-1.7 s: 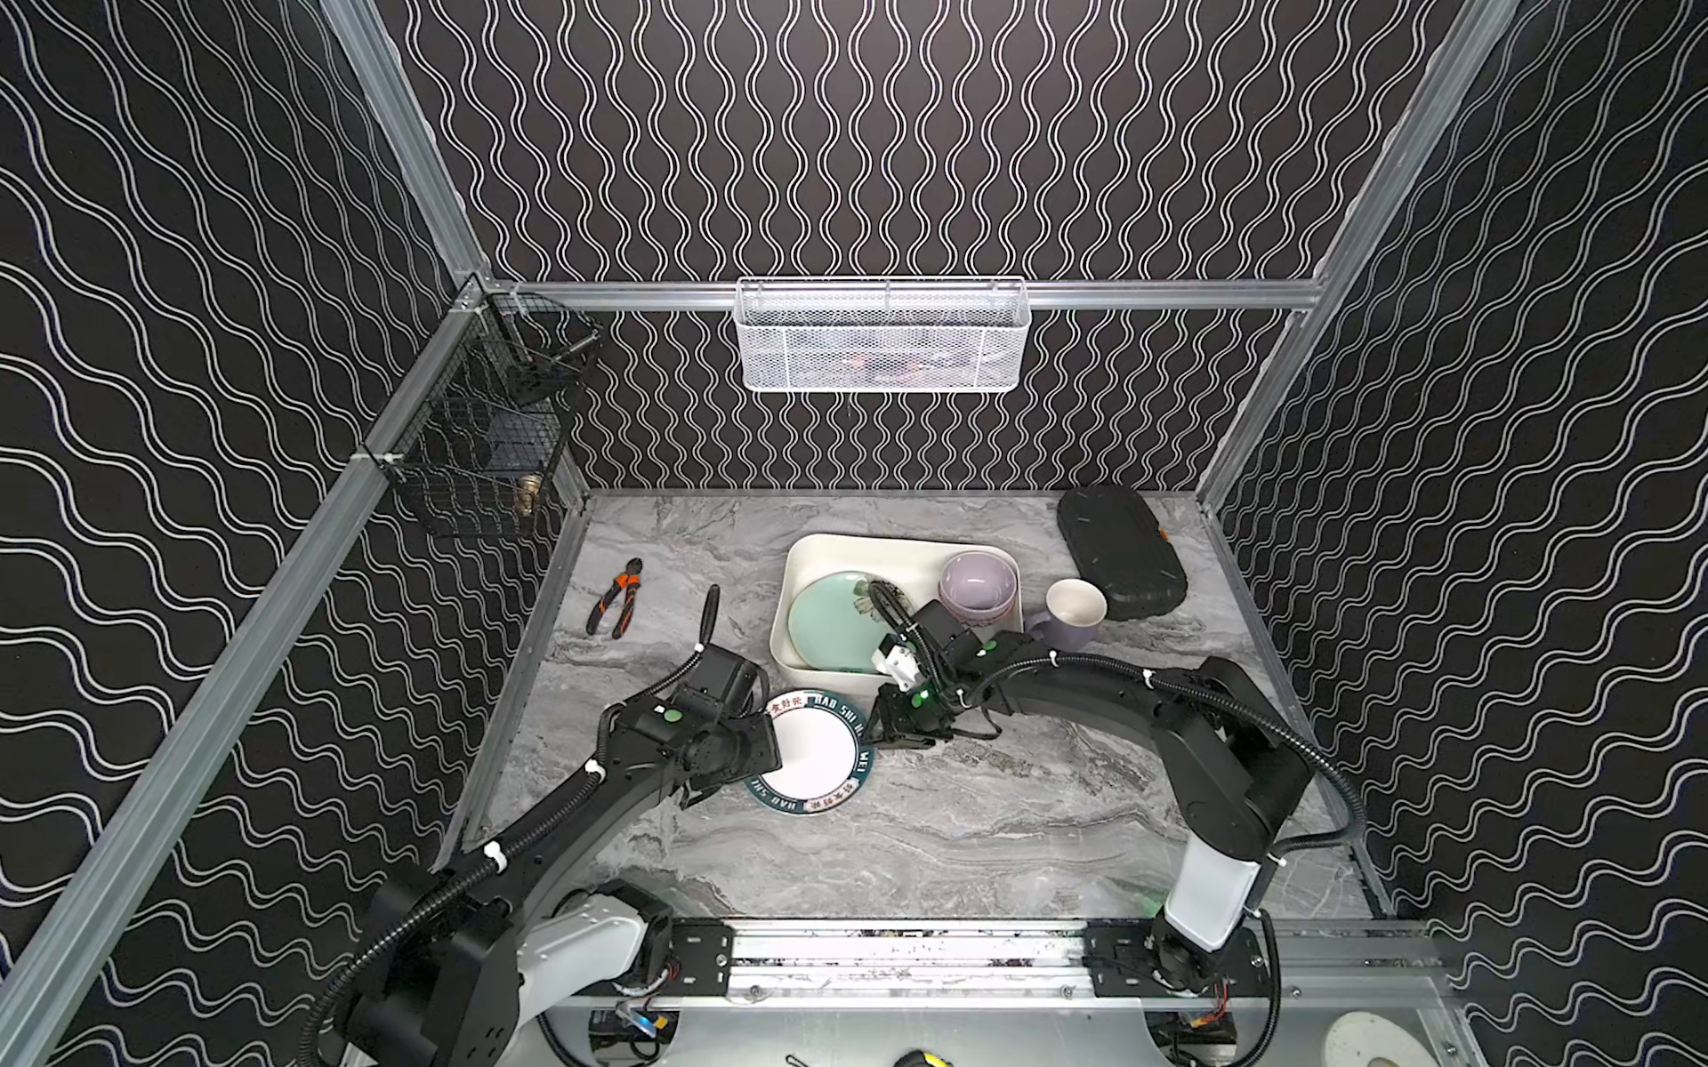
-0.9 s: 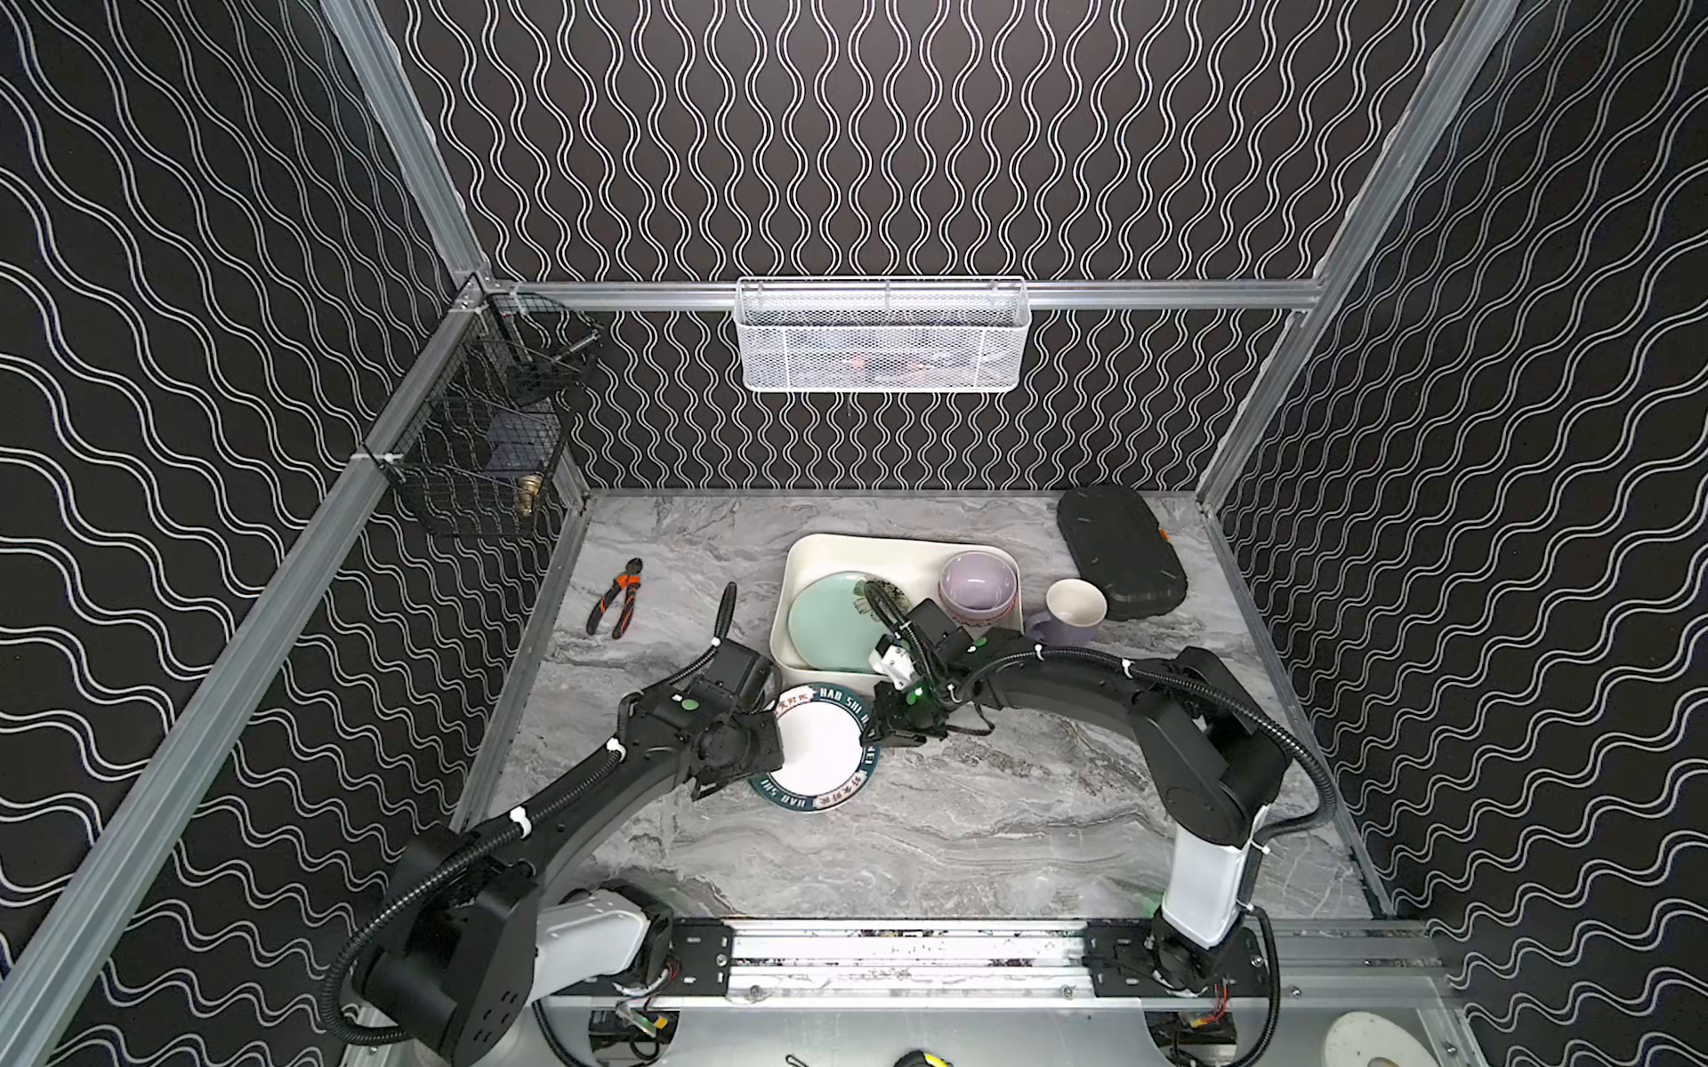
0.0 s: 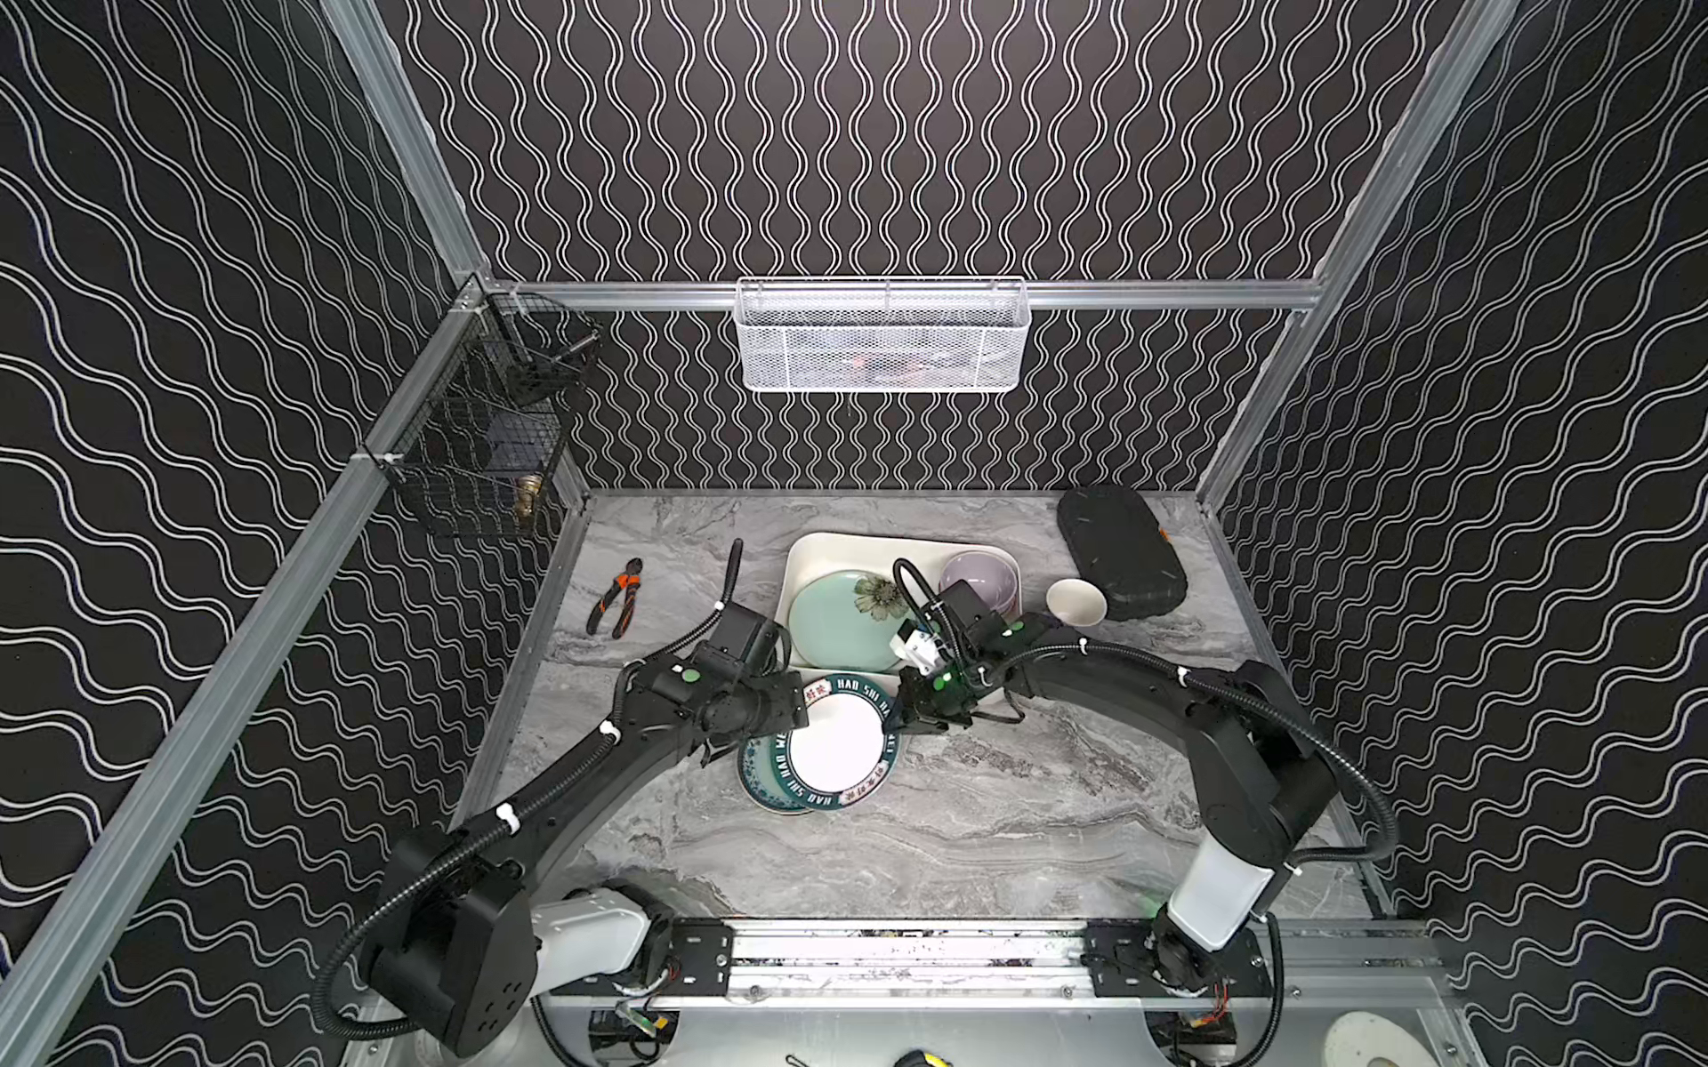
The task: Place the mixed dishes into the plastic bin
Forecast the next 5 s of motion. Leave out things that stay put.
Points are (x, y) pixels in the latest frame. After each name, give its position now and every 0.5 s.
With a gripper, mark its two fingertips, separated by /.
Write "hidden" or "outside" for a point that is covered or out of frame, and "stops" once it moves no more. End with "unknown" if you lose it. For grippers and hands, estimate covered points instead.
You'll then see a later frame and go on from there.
white plate with green lettered rim: (835, 739) (847, 680) (859, 621) (858, 613) (854, 622) stops
robot's left gripper: (752, 719)/(805, 707) (705, 681)/(772, 659) (704, 679)/(768, 656) (707, 674)/(770, 651) (712, 677)/(772, 654) (712, 687)/(772, 662) (711, 744)/(765, 717) (748, 776)/(778, 764) (747, 775)/(773, 765) (760, 763)/(773, 758) (771, 756)/(780, 753)
robot's right gripper: (885, 728)/(887, 728) (899, 669)/(900, 670) (913, 599)/(915, 599) (903, 606)/(904, 607) (898, 618)/(911, 620) (895, 623)/(917, 627) (891, 627)/(919, 626) (919, 689)/(948, 686) (936, 699)/(965, 695) (939, 696)/(968, 692) (909, 718)/(928, 716)

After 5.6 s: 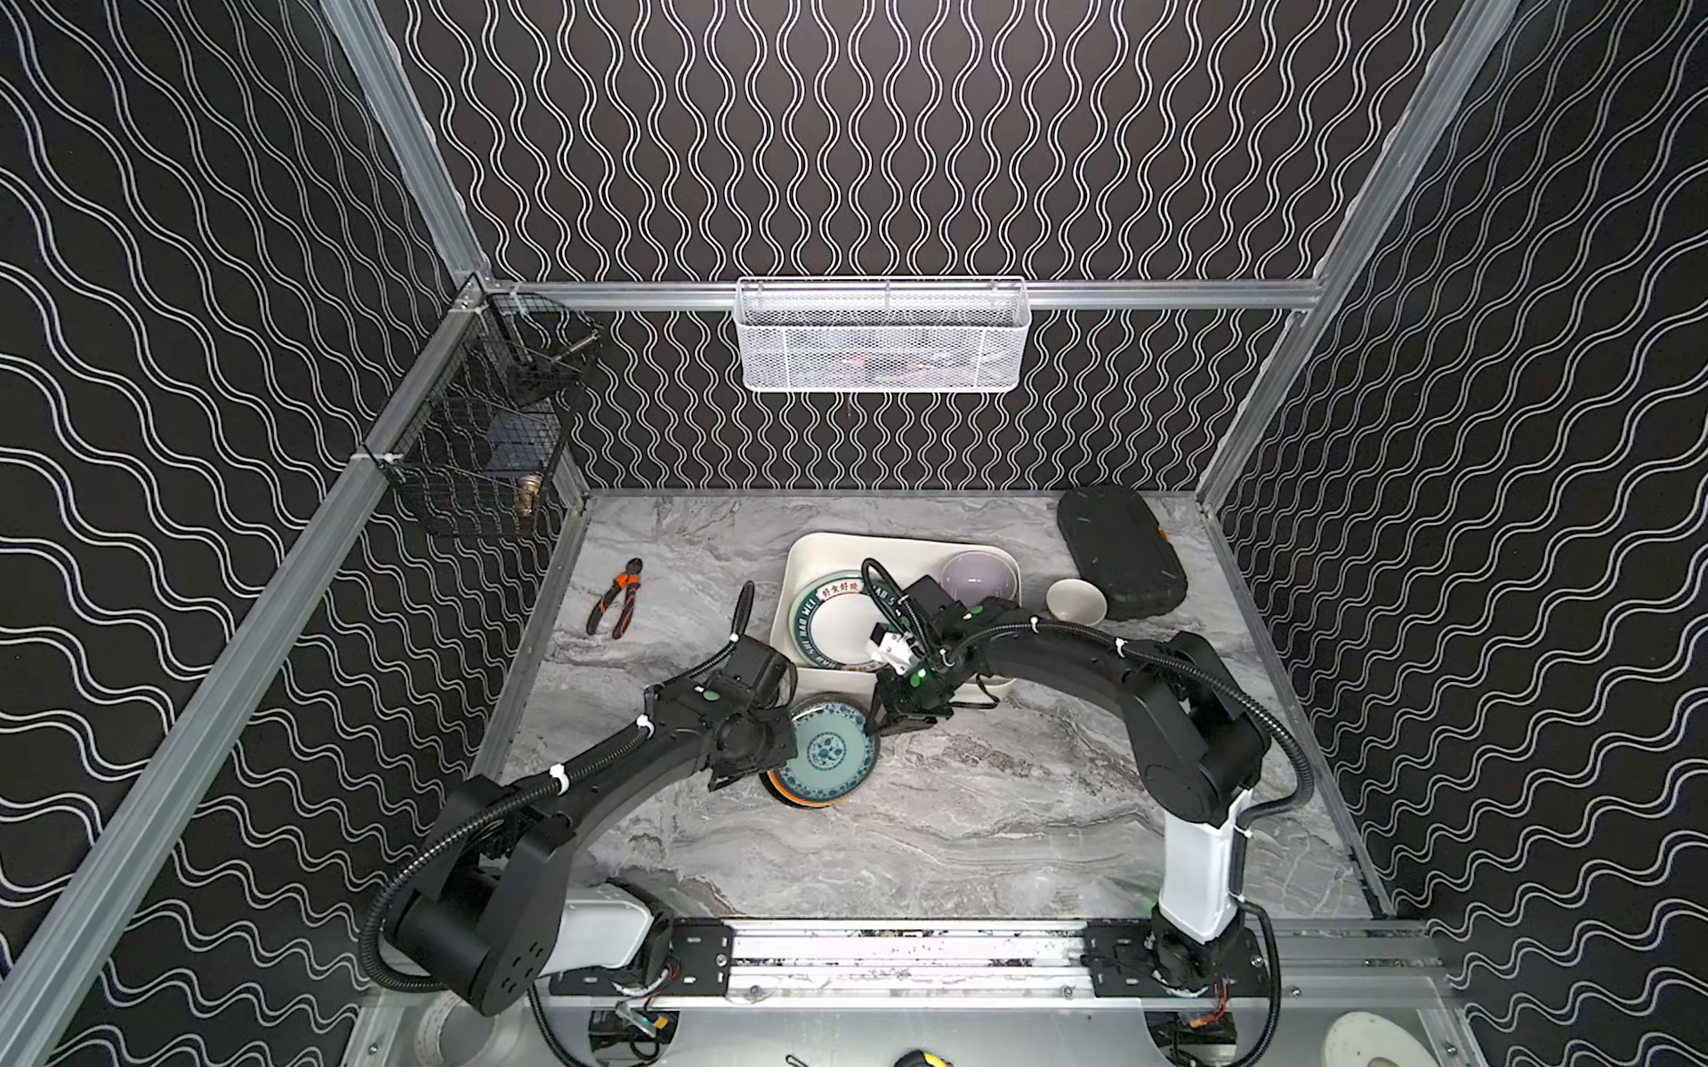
teal plate with blue pattern: (825, 750) (821, 751) (817, 752) (817, 752) (819, 752) (823, 750) (827, 745) (823, 701) (845, 641) (859, 613) (854, 627)
robot's left gripper: (775, 755)/(785, 752) (778, 755)/(787, 753) (787, 757)/(788, 757) (800, 751)/(800, 751) (813, 743)/(813, 743) (822, 740)/(822, 740) (797, 738)/(820, 734) (731, 685)/(795, 671) (695, 688)/(760, 670) stops
robot's right gripper: (867, 731)/(880, 731) (871, 732)/(873, 732) (869, 739)/(875, 739) (865, 740)/(873, 739) (869, 736)/(872, 736) (867, 735)/(870, 735) (873, 726)/(875, 725) (869, 683)/(870, 683) (902, 614)/(903, 614) stops

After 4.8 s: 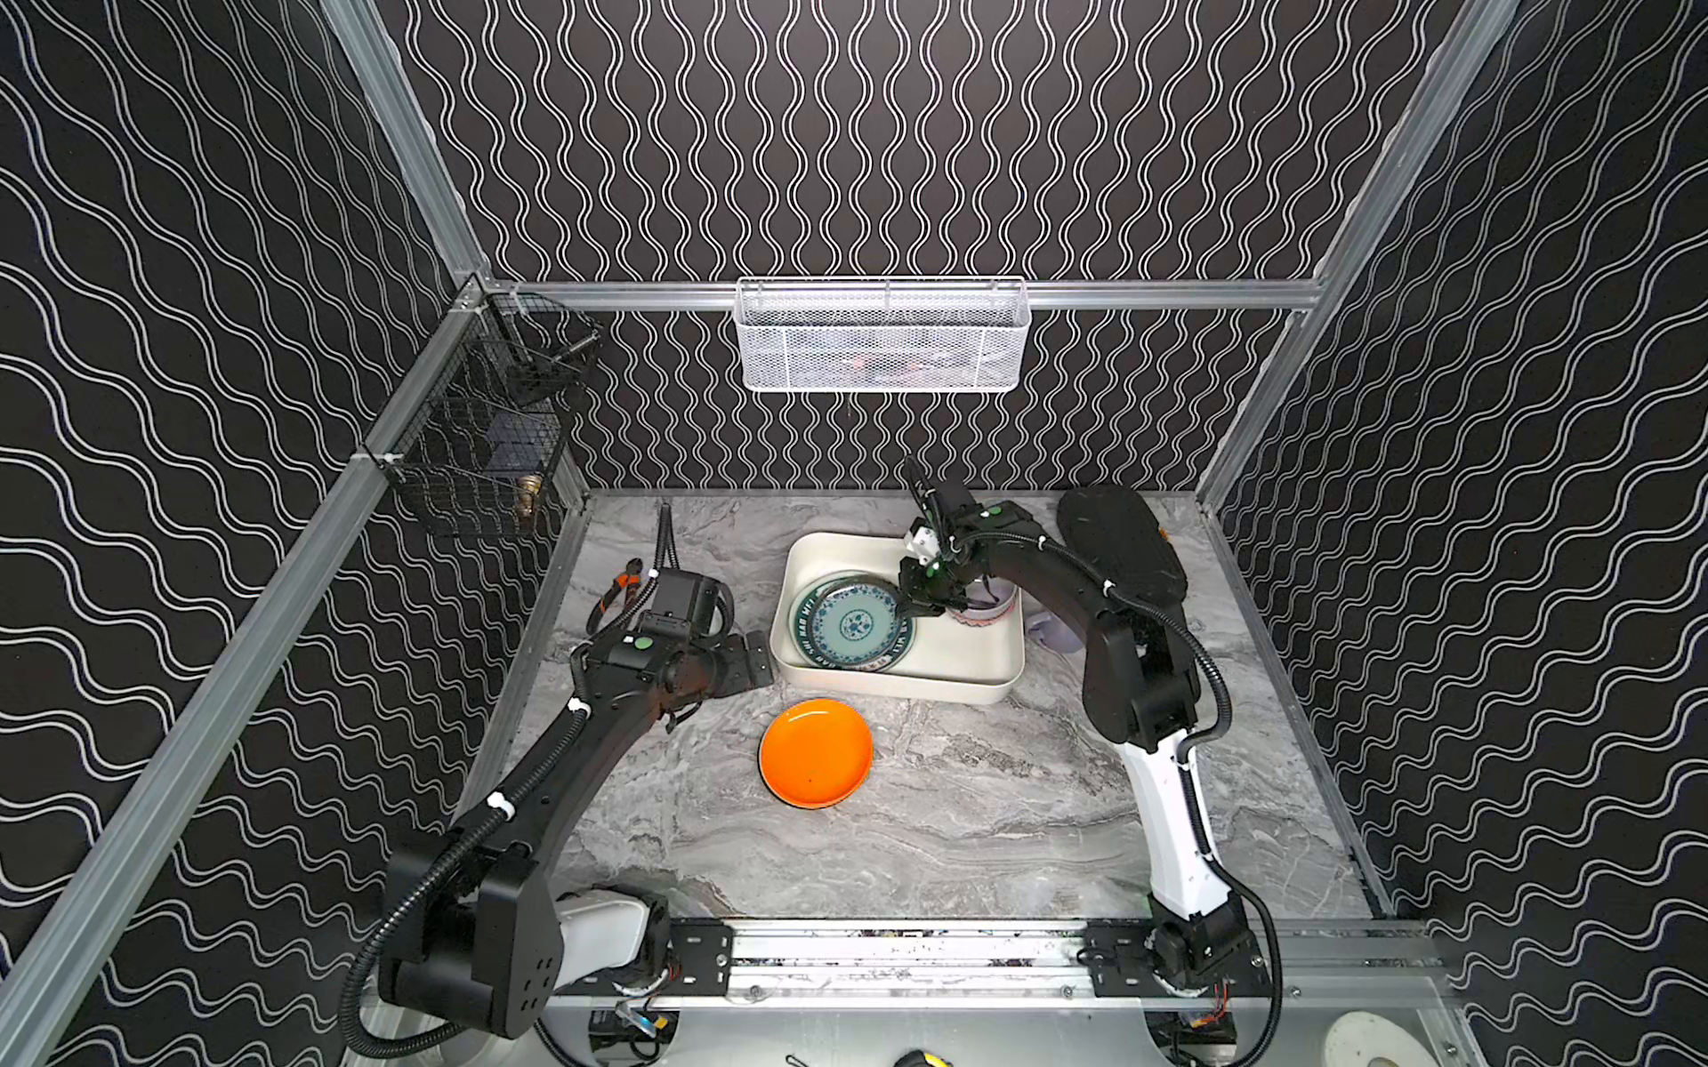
orange plate: (814, 755) (814, 755) (814, 755) (814, 755) (814, 758) (816, 760) (827, 748) (832, 708) (845, 655) (859, 616) (859, 625)
robot's left gripper: (703, 683)/(767, 665) (709, 702)/(772, 684) (723, 745)/(771, 727) (738, 757)/(789, 740) (736, 757)/(787, 738) (737, 756)/(788, 738) (737, 751)/(789, 732) (735, 725)/(789, 708) (730, 677)/(796, 662) (746, 650)/(812, 638) (754, 649)/(818, 637)
robot's right gripper: (898, 611)/(900, 612) (897, 602)/(912, 604) (884, 700)/(899, 697) (867, 736)/(882, 732) (866, 742)/(876, 739) (866, 742)/(867, 742) (875, 724)/(876, 724) (881, 703)/(882, 703) (900, 617)/(901, 617) stops

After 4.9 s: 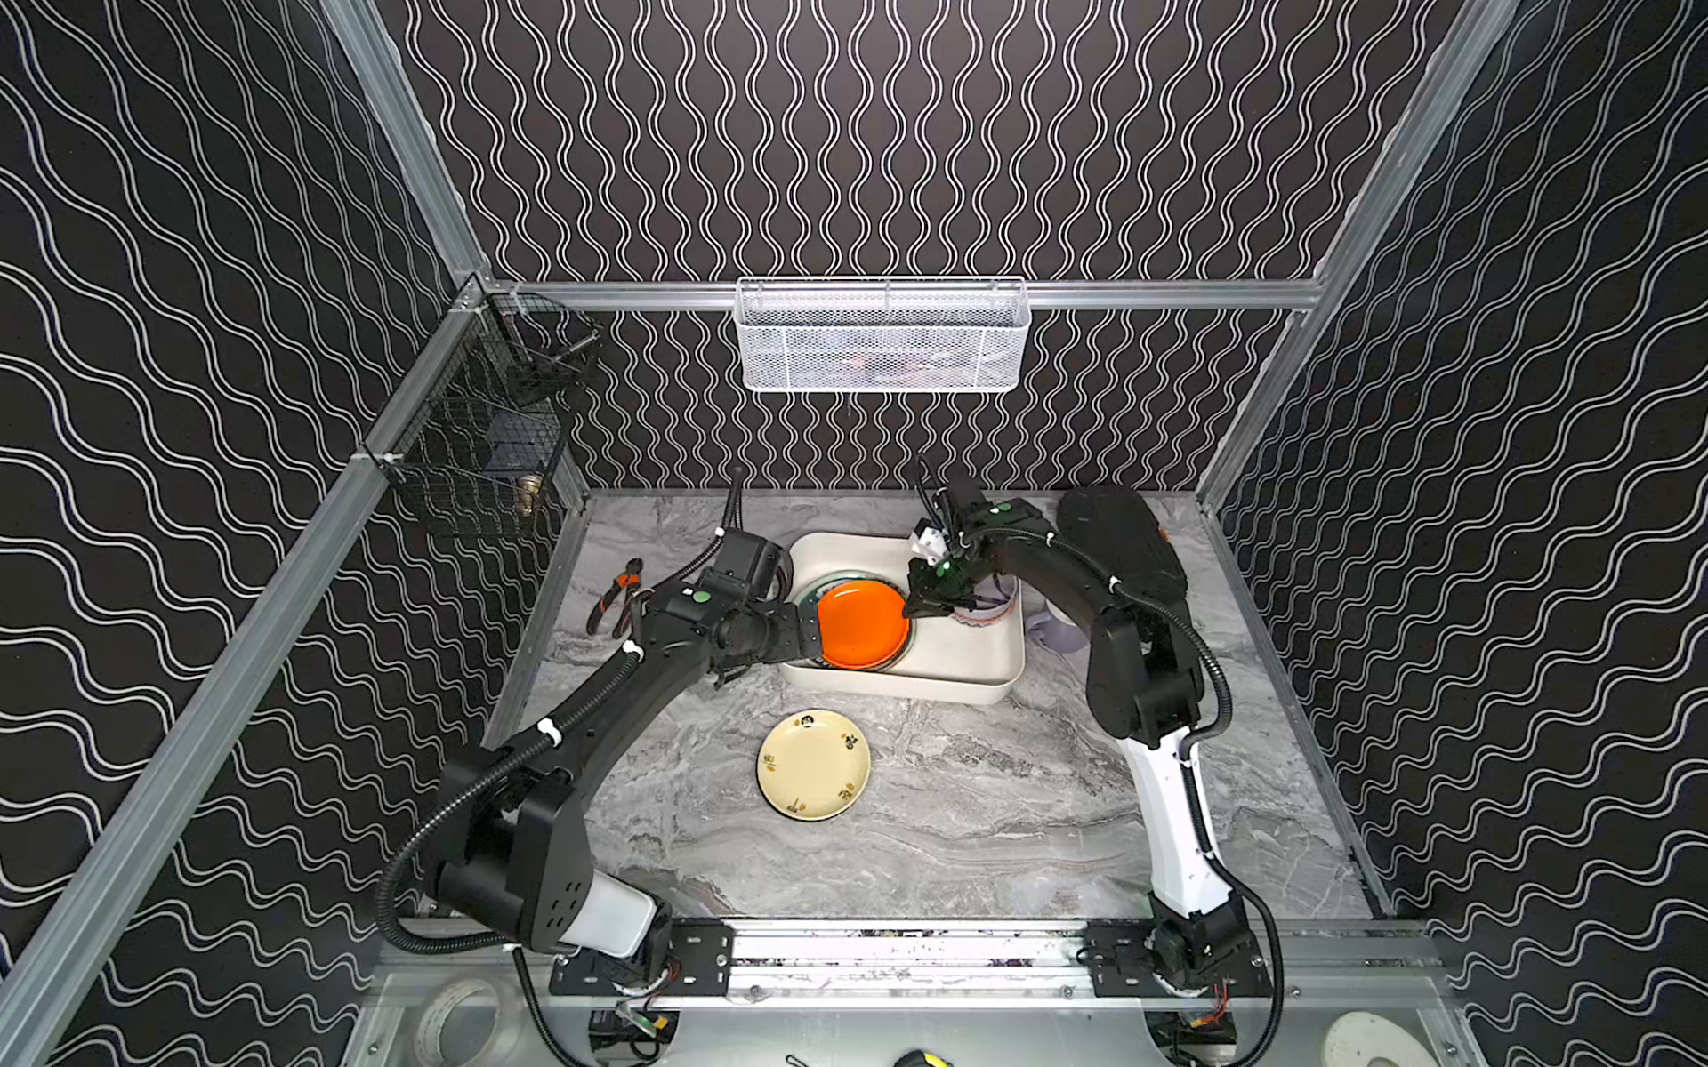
cream patterned plate: (814, 763) (814, 763) (814, 763) (814, 763) (814, 763) (814, 763) (814, 763) (825, 771) (846, 712) (862, 638) (862, 612)
robot's left gripper: (753, 649)/(817, 638) (761, 646)/(824, 635) (755, 652)/(818, 641) (742, 659)/(807, 647) (736, 736)/(796, 716) (727, 768)/(786, 741) (716, 781)/(776, 752) (723, 768)/(783, 740) (731, 726)/(794, 701) (749, 671)/(812, 653) (765, 635)/(828, 624)
robot's right gripper: (905, 614)/(906, 614) (900, 611)/(912, 612) (901, 626)/(907, 627) (900, 612)/(911, 613) (888, 681)/(903, 679) (862, 759)/(881, 753) (866, 762)/(872, 760) (877, 747)/(877, 746) (886, 688)/(887, 688) (920, 612)/(921, 612) (910, 596)/(910, 596)

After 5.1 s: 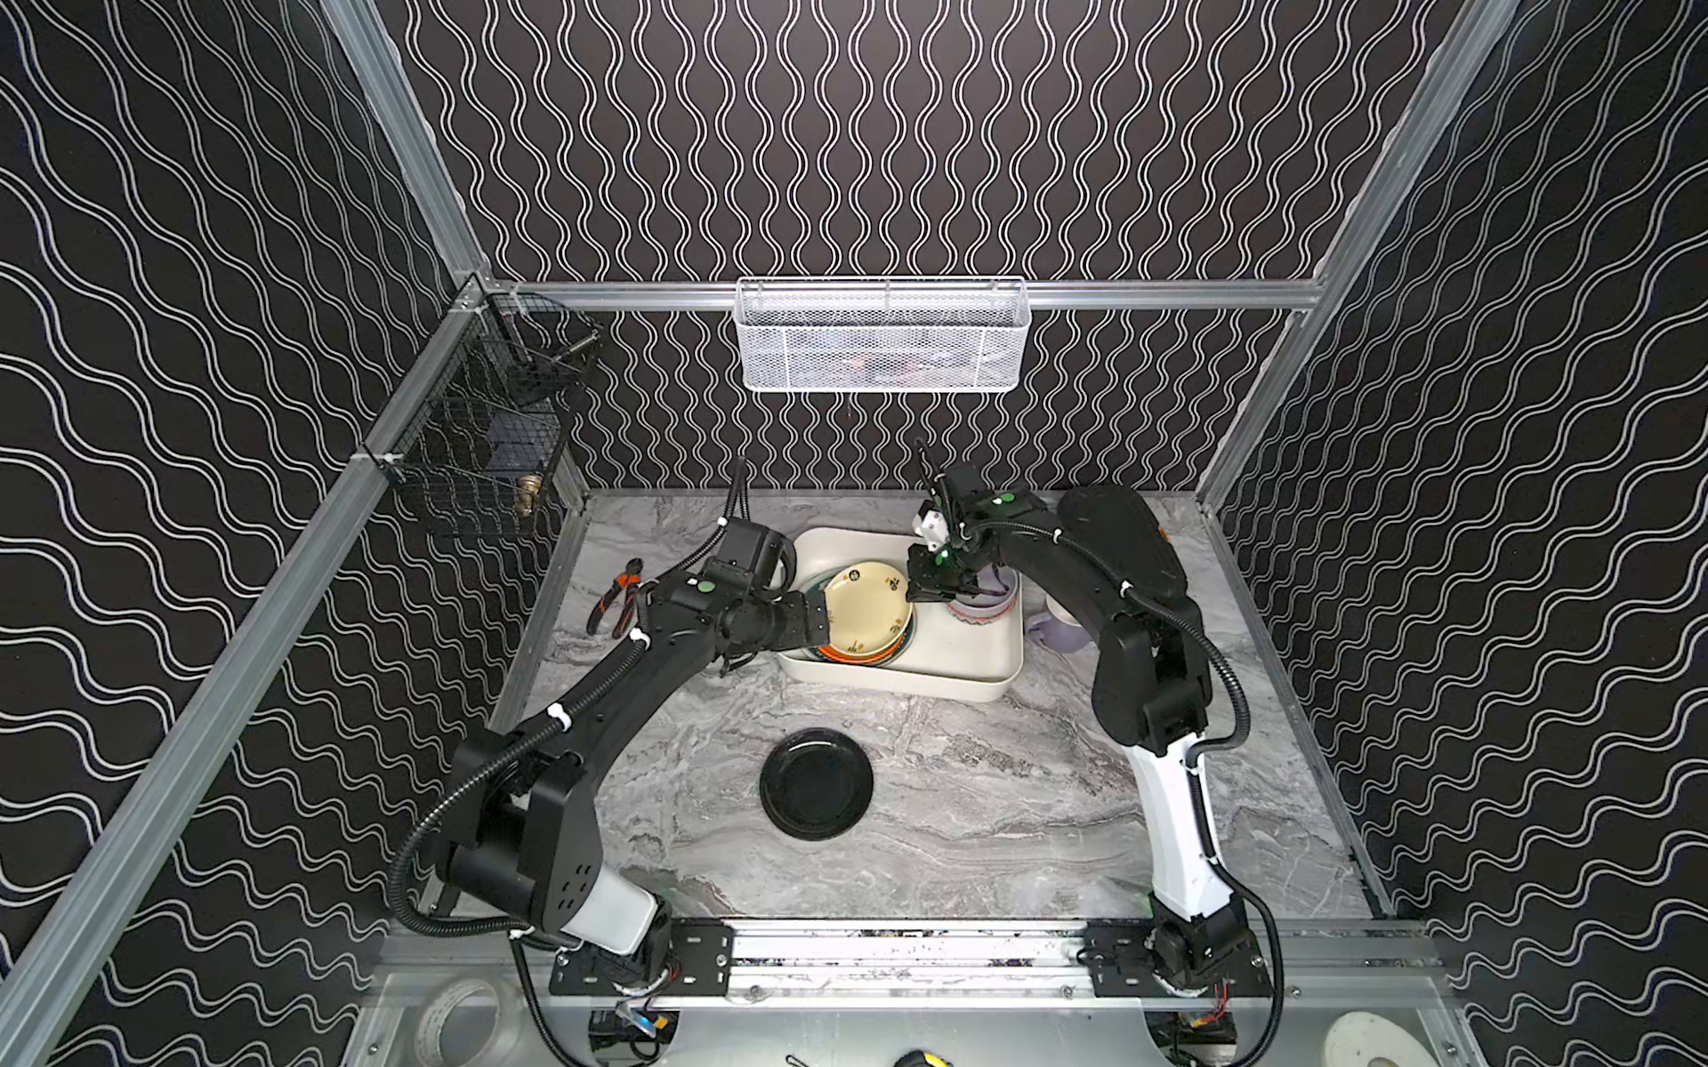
black plate: (817, 782) (817, 782) (817, 782) (817, 782) (817, 782) (832, 777) (850, 757) (864, 712) (876, 637) (857, 609) (860, 617)
robot's left gripper: (764, 635)/(826, 624) (761, 640)/(823, 630) (754, 661)/(815, 648) (740, 756)/(798, 734) (763, 805)/(803, 784) (785, 795)/(803, 784) (806, 773)/(808, 772) (813, 724)/(816, 724) (818, 625)/(820, 625) (811, 608)/(813, 608) (808, 625)/(823, 618)
robot's right gripper: (909, 597)/(910, 597) (893, 608)/(906, 609) (893, 606)/(910, 607) (901, 648)/(941, 644) (919, 680)/(962, 675) (927, 687)/(971, 680) (930, 676)/(974, 669) (932, 658)/(988, 649) (936, 618)/(993, 612) (962, 598)/(1022, 599) (971, 585)/(1030, 591)

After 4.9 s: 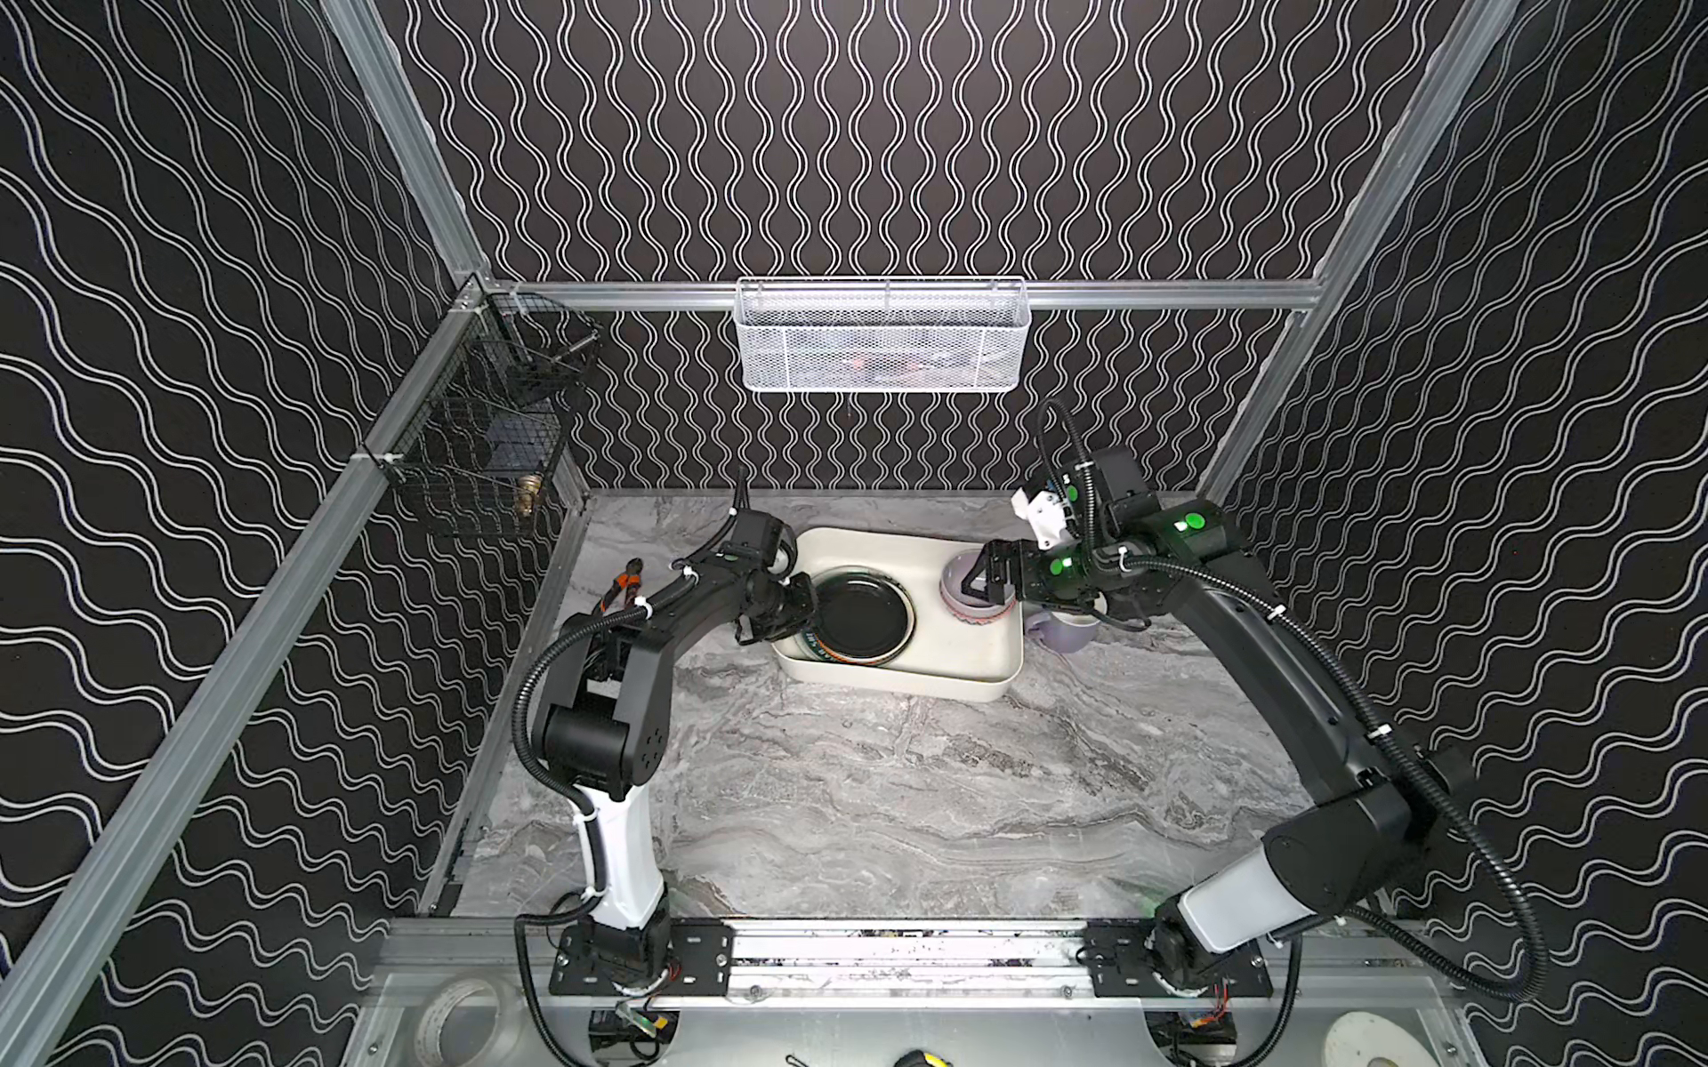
lavender mug with white interior: (1070, 614) (1070, 614) (1070, 614) (1070, 614) (1071, 615) (1069, 615) (1050, 594) (979, 637) (974, 648) stops
robot's left gripper: (813, 620)/(820, 617) (804, 626)/(833, 613) (789, 609)/(843, 588) (731, 639)/(795, 630) (714, 653)/(781, 646) (722, 653)/(787, 647) (719, 652)/(785, 645) (712, 659)/(778, 651) (707, 659)/(775, 652) stops
robot's right gripper: (967, 589)/(1026, 593) (982, 587)/(1043, 593) (1079, 614)/(1119, 625) (1086, 619)/(1117, 630) (1087, 617)/(1101, 622) (1103, 628)/(1107, 630) (1081, 598)/(1085, 599) (1004, 638)/(1008, 639) (997, 656)/(1002, 656) (983, 651)/(1020, 656) (988, 586)/(1055, 591)

